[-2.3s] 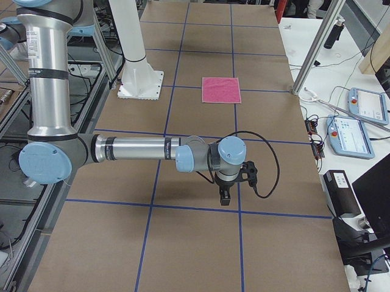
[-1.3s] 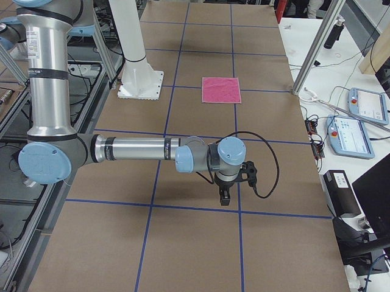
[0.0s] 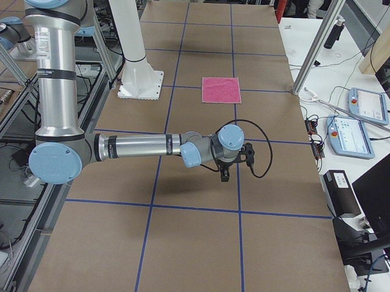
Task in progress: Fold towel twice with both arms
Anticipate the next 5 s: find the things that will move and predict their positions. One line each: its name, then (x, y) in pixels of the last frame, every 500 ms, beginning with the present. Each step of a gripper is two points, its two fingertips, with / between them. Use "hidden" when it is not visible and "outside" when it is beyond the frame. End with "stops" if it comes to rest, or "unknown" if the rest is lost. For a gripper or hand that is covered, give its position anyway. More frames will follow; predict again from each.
robot's left gripper: outside/(215, 0) outside/(216, 0) outside (224, 0)/(224, 4) (224, 5)/(225, 9) (223, 7)/(223, 10) stops
robot's right gripper: (222, 157)/(223, 176) (224, 132)/(223, 149) (223, 109)/(219, 123) (214, 92)/(208, 104) (210, 90)/(204, 99) (208, 93)/(203, 99) (207, 96)/(203, 101) stops

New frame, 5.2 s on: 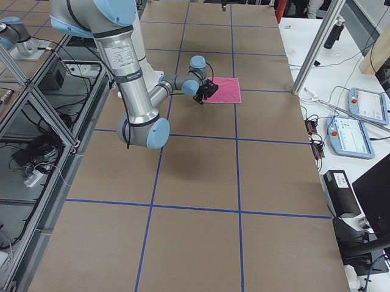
robot's left gripper: (222, 7)/(222, 11) (222, 7)/(222, 10) (222, 7)/(222, 10) (223, 8)/(224, 11) (224, 23)/(227, 25) (215, 49)/(220, 51) (206, 67)/(211, 70) (205, 74)/(208, 76) (204, 75)/(206, 77) stops

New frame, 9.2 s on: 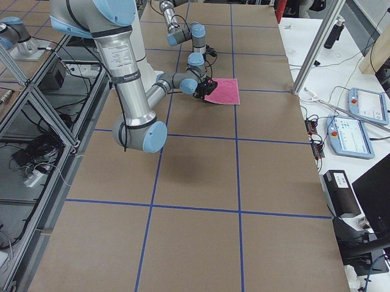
robot's left gripper: (201, 78)/(201, 78) (201, 77)/(201, 77) (201, 76)/(201, 76) (201, 73)/(201, 73) (198, 72)/(198, 72) (197, 72)/(197, 72) (206, 69)/(206, 69) (215, 70)/(216, 70) (222, 72)/(222, 72) (226, 73)/(226, 73) (227, 74)/(227, 74)
robot's right gripper: (203, 98)/(203, 98) (203, 98)/(203, 98) (204, 98)/(203, 98) (202, 96)/(202, 96) (200, 95)/(199, 95) (198, 93)/(198, 93) (206, 94)/(206, 94) (214, 94)/(214, 94) (221, 95)/(221, 95) (225, 96)/(224, 96) (226, 97)/(226, 97)

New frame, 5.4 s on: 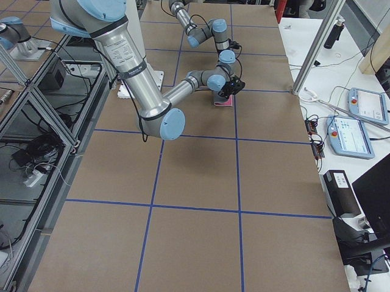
robot's left gripper: (227, 74)/(227, 74) (228, 75)/(228, 75) (228, 75)/(230, 76) (228, 70)/(237, 73) (230, 65)/(240, 68) stops
robot's right gripper: (227, 98)/(227, 98) (227, 98)/(227, 98) (228, 99)/(228, 99) (233, 95)/(226, 100) (231, 93)/(220, 101) (223, 96)/(213, 102) (219, 98)/(211, 102) (217, 100)/(210, 103) (214, 101)/(212, 102) (212, 100)/(212, 100) (206, 97)/(205, 97)

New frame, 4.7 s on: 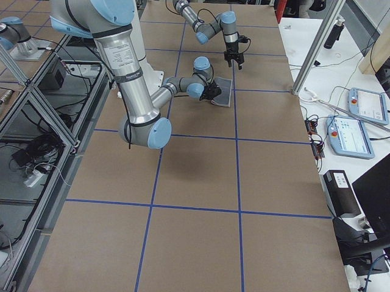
pink and grey towel: (222, 92) (214, 91) (207, 90) (200, 89) (198, 89) (197, 88) (196, 88) (196, 88) (197, 88) (200, 87) (204, 86)
robot's left gripper: (230, 66)/(239, 69) (230, 66)/(239, 68) (230, 64)/(239, 66) (229, 63)/(239, 65) (227, 62)/(236, 64) (211, 66)/(218, 68) (200, 70)/(206, 73) (199, 77)/(204, 79) (202, 79)/(203, 79) (207, 77)/(207, 78) (217, 77)/(218, 77)
robot's right gripper: (212, 99)/(211, 100) (202, 95)/(201, 95) (189, 89)/(189, 89) (183, 86)/(183, 86) (186, 81)/(180, 83) (210, 77)/(196, 82) (220, 80)/(207, 87) (221, 83)/(208, 90) stops

